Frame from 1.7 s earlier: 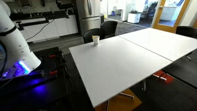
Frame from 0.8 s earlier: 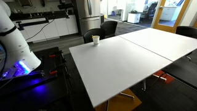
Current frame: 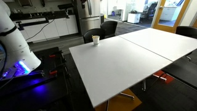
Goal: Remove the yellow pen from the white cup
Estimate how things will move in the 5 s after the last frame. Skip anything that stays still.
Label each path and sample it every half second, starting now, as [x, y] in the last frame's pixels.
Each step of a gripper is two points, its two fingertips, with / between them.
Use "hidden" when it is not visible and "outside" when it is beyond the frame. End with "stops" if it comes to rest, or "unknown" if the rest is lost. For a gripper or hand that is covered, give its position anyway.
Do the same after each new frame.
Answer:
gripper: [84, 8]/[77, 6] [87, 11]/[78, 8] [89, 16]/[79, 14] [90, 18]/[80, 16] [92, 18]/[83, 18] [93, 21]/[85, 22] [95, 23]/[88, 25] [97, 28]/[90, 29] [97, 28]/[91, 30] [97, 30]/[91, 32] [96, 31]/[92, 34]

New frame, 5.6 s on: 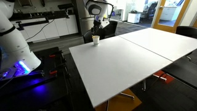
gripper: [95, 33]/[93, 35] [95, 34]/[93, 36] [96, 34]/[95, 36] [97, 35]/[95, 36] [97, 36]/[95, 37] [97, 37]/[95, 38] [96, 38]/[94, 39] [95, 38]/[93, 40] [94, 39]/[93, 39] [94, 38]/[94, 38] [96, 36]/[95, 37]

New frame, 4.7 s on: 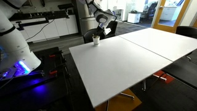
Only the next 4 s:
yellow pen: [95, 38] [96, 35] [96, 33] [95, 29] [100, 27] [106, 30] [110, 38] [110, 47] [108, 54]
gripper: [95, 38]/[94, 38] [96, 35]/[95, 36] [94, 31]/[94, 31] [93, 26]/[92, 26] [98, 23]/[97, 23] [105, 27]/[104, 27] [110, 35]/[109, 35] [111, 42]/[109, 42] [112, 42]/[106, 42]

